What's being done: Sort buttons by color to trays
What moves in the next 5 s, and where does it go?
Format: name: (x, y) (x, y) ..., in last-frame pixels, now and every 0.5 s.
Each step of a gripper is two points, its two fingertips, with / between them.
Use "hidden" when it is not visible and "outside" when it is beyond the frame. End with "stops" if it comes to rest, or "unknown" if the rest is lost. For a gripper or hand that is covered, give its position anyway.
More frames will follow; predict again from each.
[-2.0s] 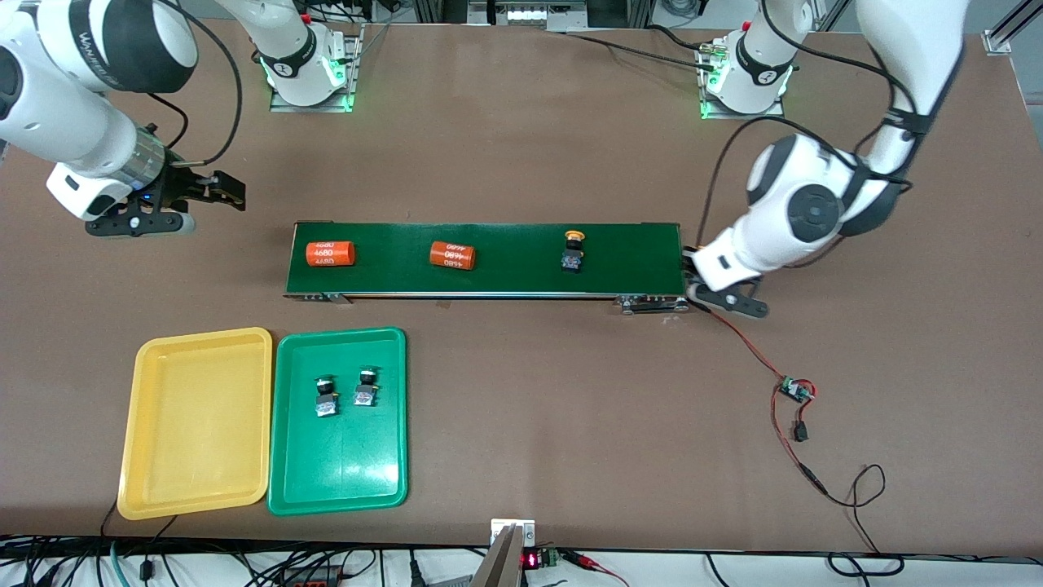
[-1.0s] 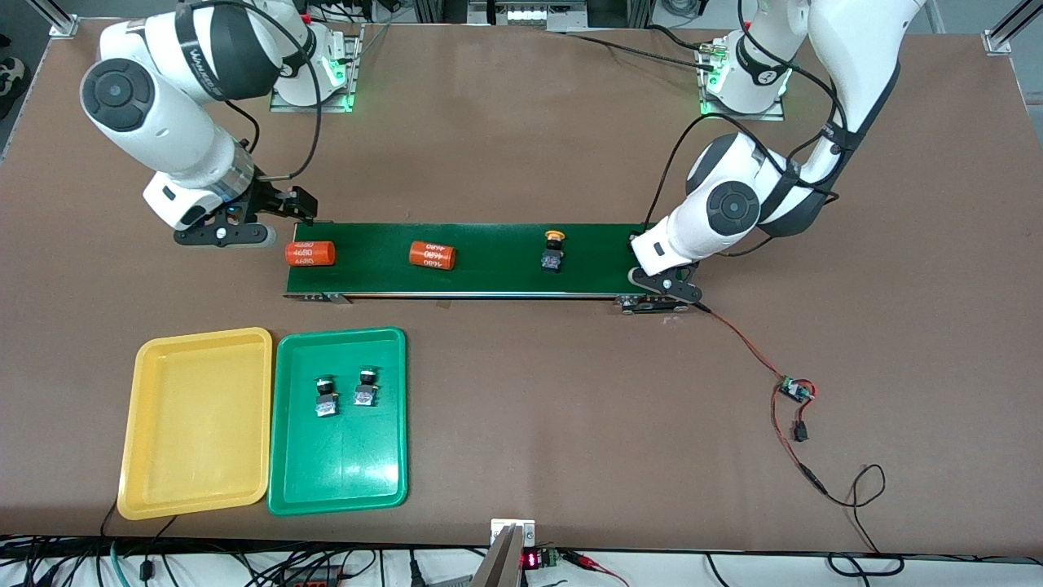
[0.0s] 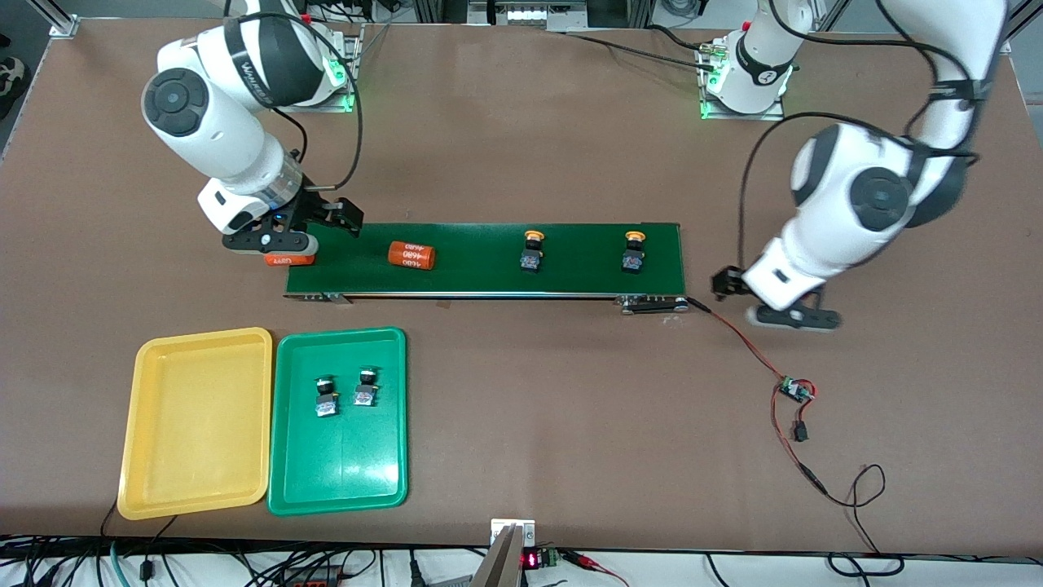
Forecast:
orange cylinder: (288, 254) (263, 270) (237, 286) stops
orange cylinder: (411, 254) (400, 254) (390, 254) (380, 256) (370, 255) (361, 254) (352, 254) (344, 254) (336, 254) (327, 254) (318, 254)
yellow-capped push button: (531, 249) (521, 249) (510, 249) (500, 249) (491, 249) (482, 250) (473, 251) (464, 251) (456, 250) (448, 250) (439, 252)
yellow-capped push button: (632, 251) (623, 251) (613, 251) (603, 251) (593, 251) (584, 251) (575, 251) (567, 251) (559, 251) (550, 251) (541, 251)
robot's left gripper: (721, 297)/(770, 301) (835, 317)/(891, 310) (898, 310)/(957, 304) (888, 291)/(947, 287) (885, 283)/(944, 279) (904, 283)/(968, 279) (914, 267)/(980, 264) (919, 261)/(985, 257) stops
robot's right gripper: (305, 232)/(354, 234) (333, 232)/(381, 235) (352, 235)/(400, 238) (390, 239)/(436, 241) (412, 237)/(456, 241) (424, 236)/(468, 239) (423, 241)/(467, 243) (426, 245)/(469, 247) (425, 251)/(467, 252) (434, 256)/(456, 256) (427, 266)/(447, 266)

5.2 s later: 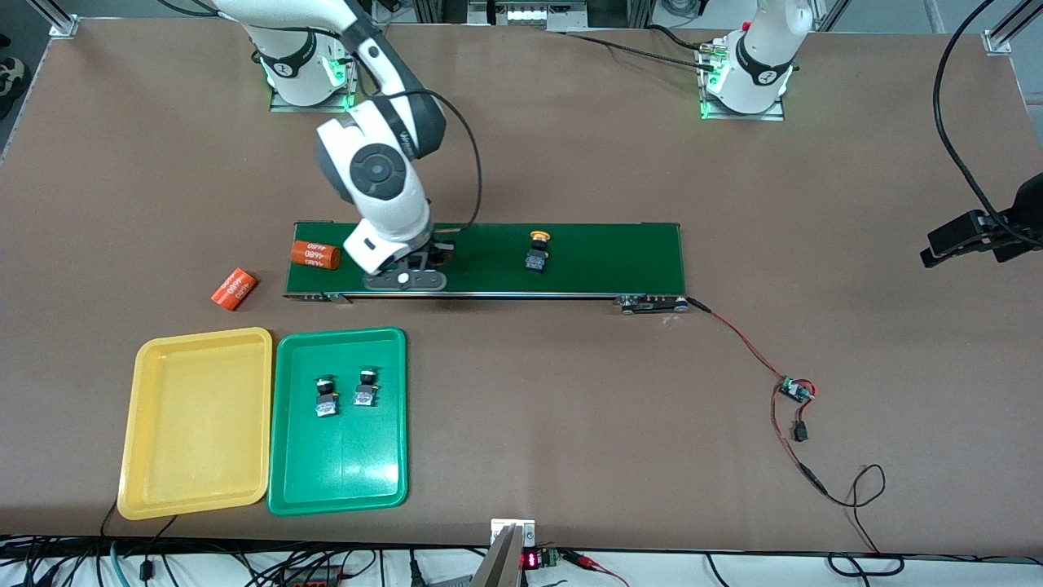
orange cylinder: (315, 254) hidden (297, 254) (282, 253) (261, 251) stops
yellow-capped push button: (435, 253) (315, 294) (220, 338) (206, 369) (215, 377) stops
yellow-capped push button: (538, 251) (528, 251) (519, 251) (509, 251) (500, 251) (490, 251) (481, 251) (471, 251) (461, 251) (452, 251) (443, 252)
robot's left gripper: (925, 261)/(992, 256) (925, 261)/(992, 256) (924, 261)/(990, 257) (920, 261)/(986, 256) (916, 255)/(981, 251) (914, 247)/(978, 242) stops
robot's right gripper: (407, 267)/(428, 267) (288, 306)/(312, 305) (207, 340)/(231, 339) (197, 373)/(219, 372) (189, 379)/(227, 376) (205, 355)/(242, 353) (269, 288)/(307, 291) (378, 243)/(419, 249) (405, 240)/(449, 243) (420, 252)/(463, 255) (425, 263)/(451, 265)

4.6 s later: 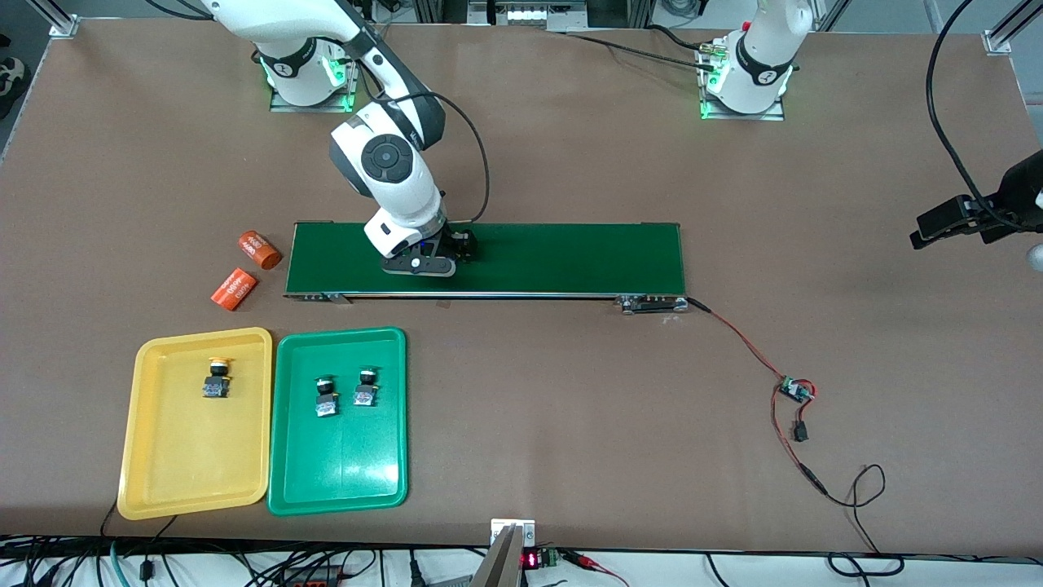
yellow-capped push button: (450, 251) (440, 253) (381, 285) (274, 328) (249, 367) (242, 373) stops
robot's right gripper: (422, 256)/(463, 258) (425, 268)/(444, 269) (364, 301)/(385, 302) (260, 346)/(282, 347) (240, 379)/(261, 379) (234, 387)/(254, 387) (227, 386)/(247, 385) (223, 385)/(251, 384) (209, 387)/(255, 386) (173, 362)/(225, 360) (123, 271)/(183, 272)

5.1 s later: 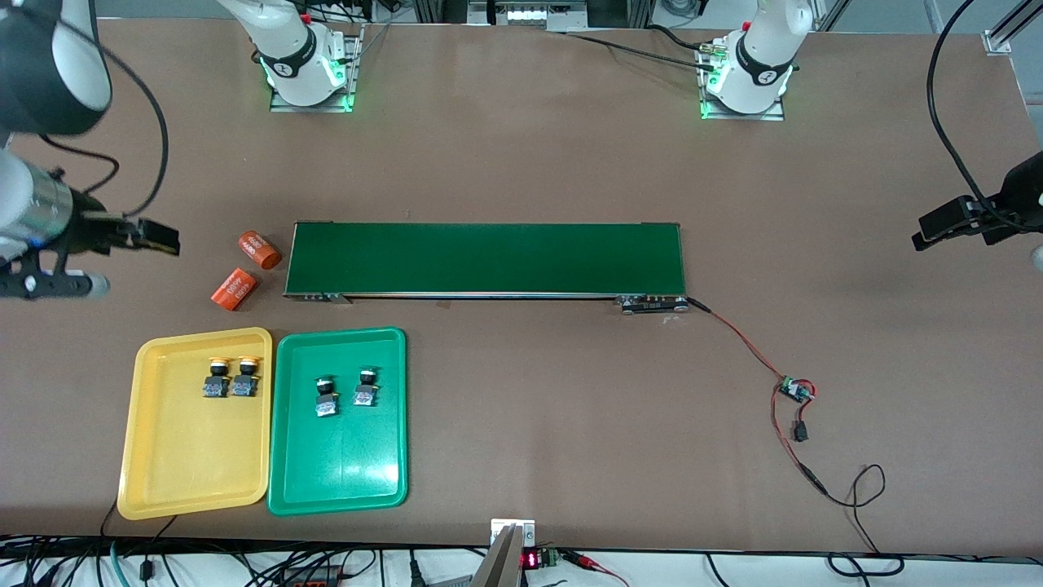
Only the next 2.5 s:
robot's right gripper: (111, 248)/(174, 249) (118, 207)/(183, 208) (123, 210)/(186, 213) (124, 215)/(186, 218) (100, 214)/(163, 219) (95, 214)/(158, 220)

